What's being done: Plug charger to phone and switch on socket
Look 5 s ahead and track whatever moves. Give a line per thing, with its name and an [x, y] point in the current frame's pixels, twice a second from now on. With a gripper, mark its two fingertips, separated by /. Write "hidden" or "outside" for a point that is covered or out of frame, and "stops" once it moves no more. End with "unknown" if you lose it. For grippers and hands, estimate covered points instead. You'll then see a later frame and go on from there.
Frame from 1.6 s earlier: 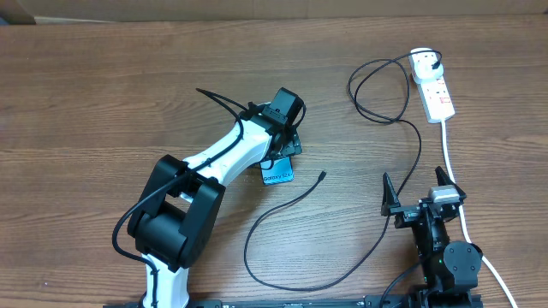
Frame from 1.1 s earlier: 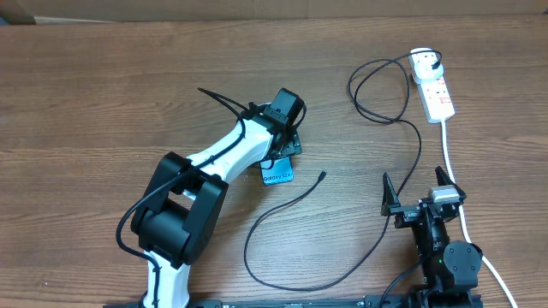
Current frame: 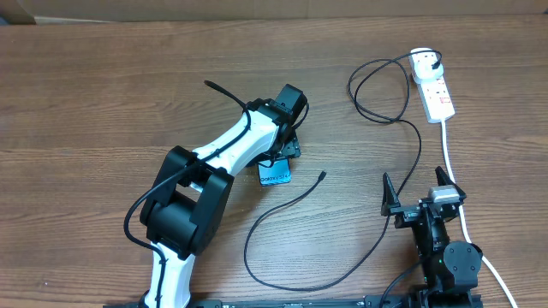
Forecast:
blue Galaxy phone: [271, 152] [271, 152] [271, 151] [272, 148] [280, 134] [287, 120] [293, 111] [295, 110] [296, 107] [297, 103] [277, 94]
robot's left gripper: [255, 159]/[286, 153] [257, 159]/[285, 153] [258, 159]/[284, 153] [258, 154]/[284, 149] [278, 146]/[304, 138] [286, 128]/[303, 109] [289, 120]/[301, 97] [290, 120]/[302, 96] [291, 119]/[303, 94] [293, 115]/[303, 90] [272, 104]/[279, 78]

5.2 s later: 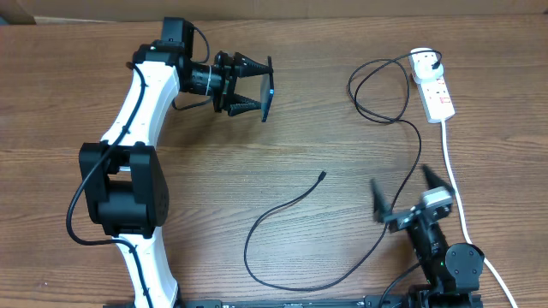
blue Galaxy phone: [267, 89] [266, 88] [265, 87] [269, 90] [277, 96] [281, 99] [283, 101] stops
robot's left gripper: [264, 101]/[270, 75] [261, 99]/[267, 73] [262, 100]/[267, 73] [263, 101]/[269, 74] [272, 107]/[281, 81] [279, 112]/[288, 86] [284, 116]/[294, 90] stops
robot's right gripper: [375, 180]/[420, 166] [347, 250]/[380, 201] [386, 189]/[431, 148] [337, 131]/[360, 132] [281, 101]/[323, 112] [285, 100]/[317, 111] [289, 106]/[312, 113] [293, 109]/[311, 114] [294, 110]/[309, 115] [295, 110]/[307, 114] [294, 112]/[304, 115]

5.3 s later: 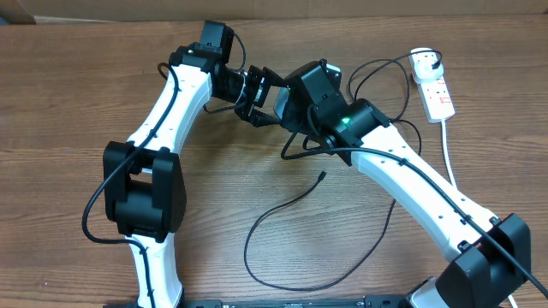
blue Galaxy phone: [285, 102] [285, 102] [286, 101] [300, 95] [313, 83] [312, 67] [312, 50] [296, 41] [279, 51] [275, 56] [272, 60]
robot's left gripper: [285, 118]/[295, 91] [284, 118]/[295, 91] [284, 118]/[295, 90] [277, 117]/[296, 81] [246, 86]/[270, 61] [211, 106]/[250, 94] [258, 83]/[288, 55] [266, 84]/[274, 42] [273, 73]/[277, 36] [273, 70]/[276, 40] [266, 66]/[267, 46]
robot's right gripper: [294, 111]/[303, 113] [296, 111]/[300, 113] [298, 111]/[298, 111] [303, 112]/[303, 112] [334, 95]/[334, 95] [334, 71]/[334, 71] [327, 60]/[327, 60] [317, 51]/[317, 51] [299, 60]/[299, 60] [294, 66]/[294, 66] [293, 68]/[293, 68]

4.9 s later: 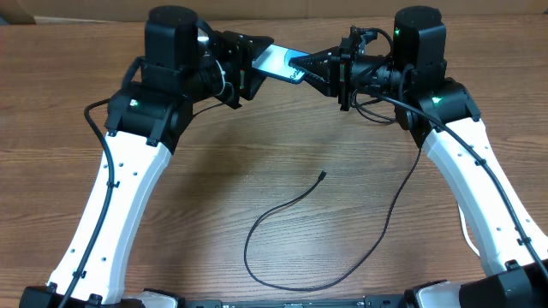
blue Galaxy phone: [272, 60] [272, 60] [267, 59] [247, 73] [234, 93] [231, 107] [233, 114] [234, 114] [234, 114] [244, 103] [260, 101]
robot's left gripper: [267, 67]/[269, 45] [266, 63]/[267, 45] [267, 56]/[267, 55] [255, 65]/[255, 64] [220, 87]/[220, 87] [232, 109]/[232, 108] [235, 110]/[236, 110] [236, 110]/[236, 110] [236, 110]/[236, 110] [247, 98]/[247, 98] [261, 96]/[261, 96]
robot's right gripper: [293, 67]/[293, 68] [293, 68]/[293, 68] [293, 65]/[293, 69] [283, 68]/[296, 108] [352, 97]/[380, 132] [370, 98]/[401, 132] stops

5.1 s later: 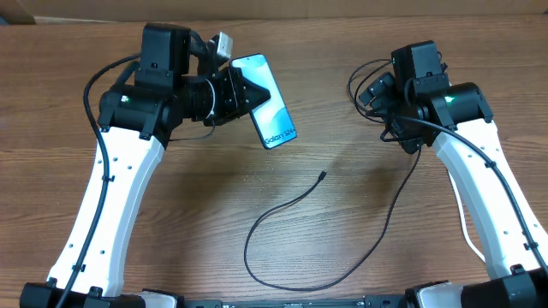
blue Galaxy phone: [264, 101] [270, 110] [262, 113] [235, 110] [204, 113] [200, 116] stops
robot's left gripper: [266, 96]/[266, 96] [273, 103]/[273, 103] [264, 109]/[264, 108] [227, 96]/[227, 96] [200, 114]/[200, 113] stops
robot's right gripper: [371, 98]/[402, 132] [371, 98]/[402, 132] [359, 99]/[390, 132] [360, 143]/[399, 168] [342, 151]/[378, 173] [325, 174]/[356, 197] [328, 169]/[355, 193] [316, 177]/[340, 197] [317, 177]/[337, 194] [318, 175]/[336, 191] [316, 175]/[331, 188]

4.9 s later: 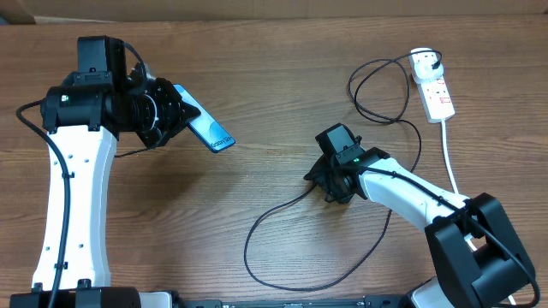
blue Galaxy phone: [200, 117] [200, 117] [200, 117] [200, 117] [200, 116] [200, 116] [200, 116] [202, 116] [205, 115] [217, 114] [241, 104]
robot's left gripper: [197, 115]/[197, 115] [197, 115]/[197, 115] [197, 115]/[197, 115] [197, 114]/[197, 114] [197, 114]/[197, 114] [197, 114]/[197, 114] [197, 114]/[197, 114] [197, 114]/[197, 114] [197, 114]/[197, 114] [218, 110]/[219, 110] [244, 100]/[245, 100]
robot's right gripper: [315, 175]/[332, 188] [316, 175]/[330, 186] [316, 175]/[328, 183] [316, 178]/[324, 184] [316, 178]/[323, 183] [316, 179]/[322, 182] [316, 178]/[322, 182] [318, 181]/[324, 184] [324, 162]/[355, 178] [364, 143]/[398, 167] [357, 146]/[391, 170]

